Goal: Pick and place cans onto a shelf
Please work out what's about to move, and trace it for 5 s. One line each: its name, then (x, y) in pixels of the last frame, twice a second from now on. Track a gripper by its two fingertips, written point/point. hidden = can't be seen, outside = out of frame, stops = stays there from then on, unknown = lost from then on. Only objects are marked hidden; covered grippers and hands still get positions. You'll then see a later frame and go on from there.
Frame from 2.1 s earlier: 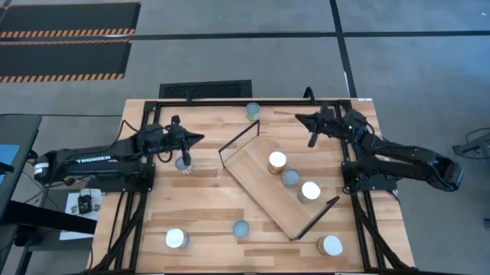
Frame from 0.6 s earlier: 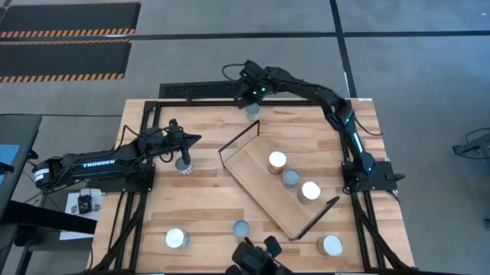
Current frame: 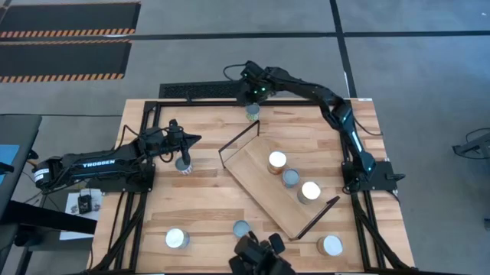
small green can: (253, 112) (253, 112) (258, 109) (259, 108) (259, 105) (261, 86) hidden hidden hidden hidden hidden
robot's right gripper: (245, 102)/(253, 99) (250, 105)/(257, 104) (251, 106)/(257, 105) (251, 107)/(255, 106) (252, 104)/(253, 104) (254, 88)/(255, 88) (264, 91)/(265, 91) (265, 130)/(265, 129) (258, 146)/(258, 146) (257, 152)/(257, 152) (257, 158)/(257, 158)

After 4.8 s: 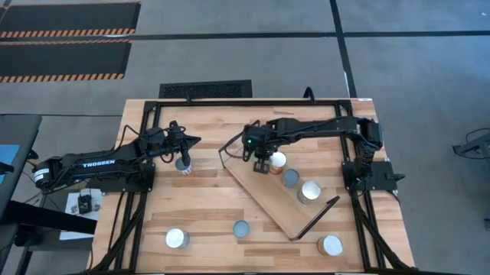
large silver can with blue label: (178, 238) (178, 238) (178, 238) (178, 238) (178, 238) (178, 238) (178, 238) (178, 238) (178, 238) (177, 237) (186, 230)
robot's left gripper: (201, 139)/(201, 139) (201, 139)/(201, 139) (201, 139)/(201, 139) (201, 139)/(201, 139) (203, 141)/(203, 141) (206, 156)/(206, 156) (199, 178)/(199, 178) (199, 202)/(199, 202) (182, 231)/(182, 235) (177, 242)/(179, 251) (181, 232)/(181, 232)
robot's right gripper: (256, 156)/(256, 155) (258, 158)/(258, 157) (255, 156)/(256, 150) (265, 153)/(265, 152) (267, 171)/(267, 170) (277, 168)/(277, 166) (273, 177)/(273, 177) (270, 178)/(270, 178) (270, 179)/(270, 178) (270, 179)/(270, 178) (272, 184)/(272, 183)

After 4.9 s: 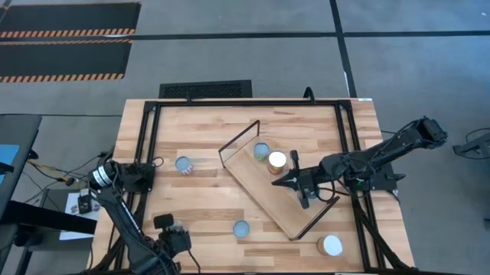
large silver can with blue label: (177, 233) (223, 216) (258, 205) (275, 203) (282, 205) (286, 209) (286, 211) (286, 212) (287, 210) (288, 209) (289, 207)
robot's left gripper: (178, 237)/(178, 238) (214, 214)/(214, 214) (257, 205)/(257, 205) (272, 207)/(272, 207) (278, 212)/(278, 212) (280, 214)/(280, 214) (282, 215)/(282, 215) (282, 215)/(282, 216) (273, 223)/(273, 223) (277, 217)/(277, 217) (280, 210)/(280, 210)
robot's right gripper: (272, 184)/(271, 184) (278, 184)/(278, 183) (289, 179)/(289, 178) stops

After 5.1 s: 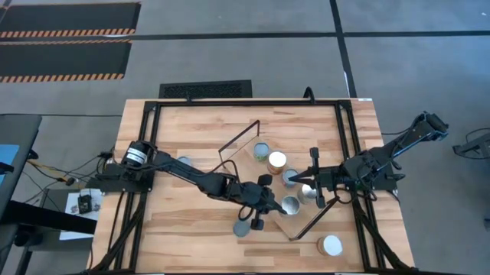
robot's left gripper: (281, 209)/(281, 209) (286, 210)/(286, 210) (289, 207)/(289, 207) (258, 197)/(258, 197) (219, 187)/(219, 187) (213, 183)/(213, 183) stops
robot's right gripper: (289, 180)/(289, 179) (289, 180)/(289, 179) (289, 180)/(289, 179) (284, 182)/(284, 182) (268, 190)/(268, 189) (248, 214)/(248, 213) (245, 242)/(241, 235) (247, 239)/(243, 233) (246, 232)/(243, 228) (240, 219)/(240, 218) (242, 179)/(242, 178)

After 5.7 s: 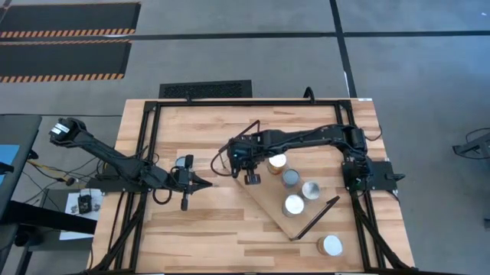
robot's right gripper: (241, 166)/(241, 165) (243, 165)/(243, 165) (244, 167)/(244, 166) (244, 169)/(244, 166) (241, 170)/(241, 163) (246, 194)/(246, 193) (267, 260)/(266, 259) (316, 264)/(316, 264) (328, 256)/(330, 251) (328, 251)/(332, 244) (329, 247)/(329, 246)

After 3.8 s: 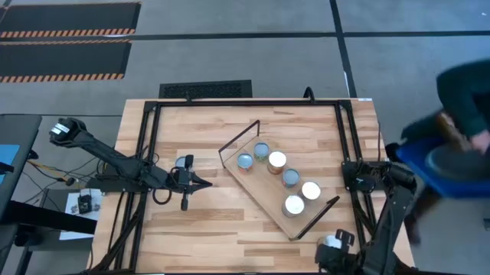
large orange can: (329, 245) (330, 243) (330, 241) (324, 246) (310, 263) (293, 255) (272, 209) (259, 181) (259, 177) stops
robot's right gripper: (326, 258)/(326, 256) (328, 254)/(331, 246) (328, 250)/(330, 245) (328, 249)/(328, 249) (321, 271)/(321, 271) outside (264, 204)/(264, 204) (262, 184)/(262, 184) (261, 180)/(261, 180) stops

